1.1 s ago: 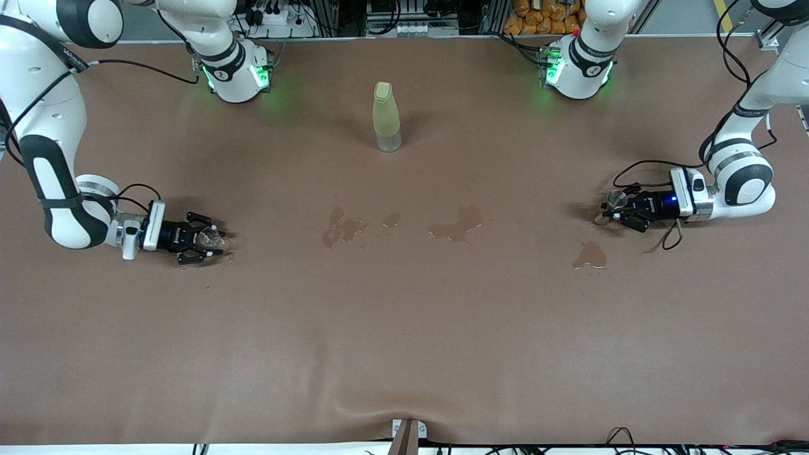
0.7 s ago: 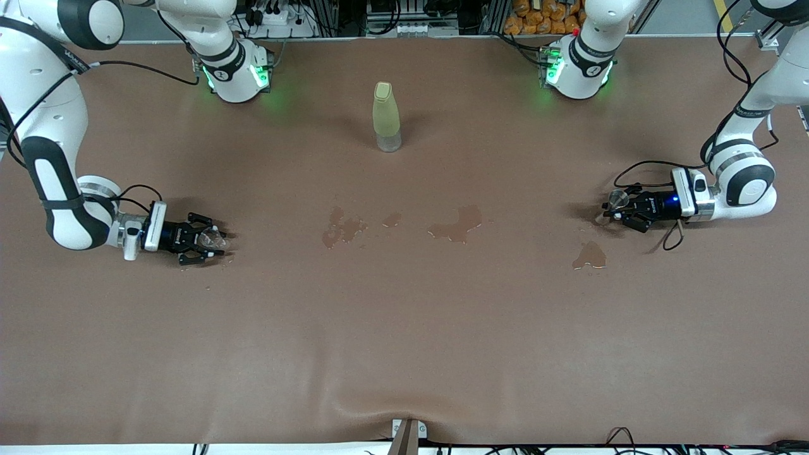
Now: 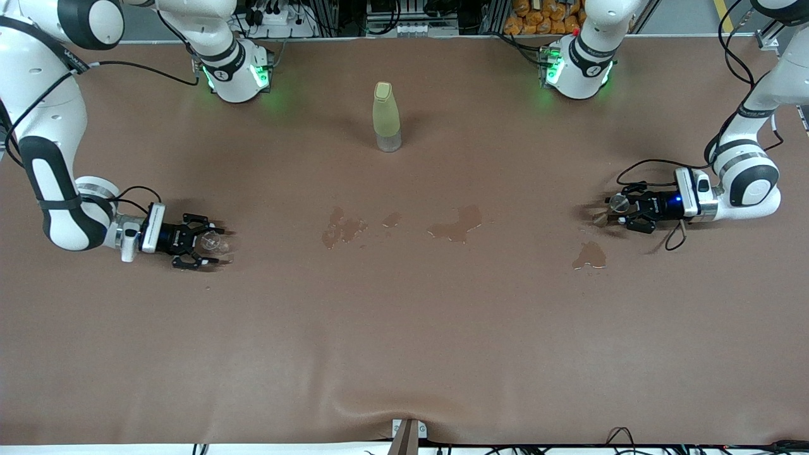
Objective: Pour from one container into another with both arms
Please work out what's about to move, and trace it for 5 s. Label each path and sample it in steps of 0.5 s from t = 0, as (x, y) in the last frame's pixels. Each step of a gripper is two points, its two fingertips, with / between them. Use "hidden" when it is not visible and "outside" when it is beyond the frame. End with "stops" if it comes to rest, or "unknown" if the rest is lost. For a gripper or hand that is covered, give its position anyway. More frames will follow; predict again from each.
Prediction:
robot's left gripper: (606, 201)/(608, 216) (630, 189)/(632, 217) (671, 191)/(670, 224) (723, 188)/(726, 223) (736, 192)/(751, 221) (720, 194)/(746, 212) (688, 209)/(724, 208) (687, 242)/(726, 230) (705, 262)/(744, 247) (692, 267)/(733, 253) (691, 256)/(735, 249)
robot's right gripper: (219, 260)/(224, 233) (182, 272)/(191, 240) (155, 267)/(167, 233) (114, 255)/(132, 221) (80, 219)/(110, 193) (76, 173)/(118, 158) (56, 157)/(104, 151) (46, 163)/(96, 159) stops

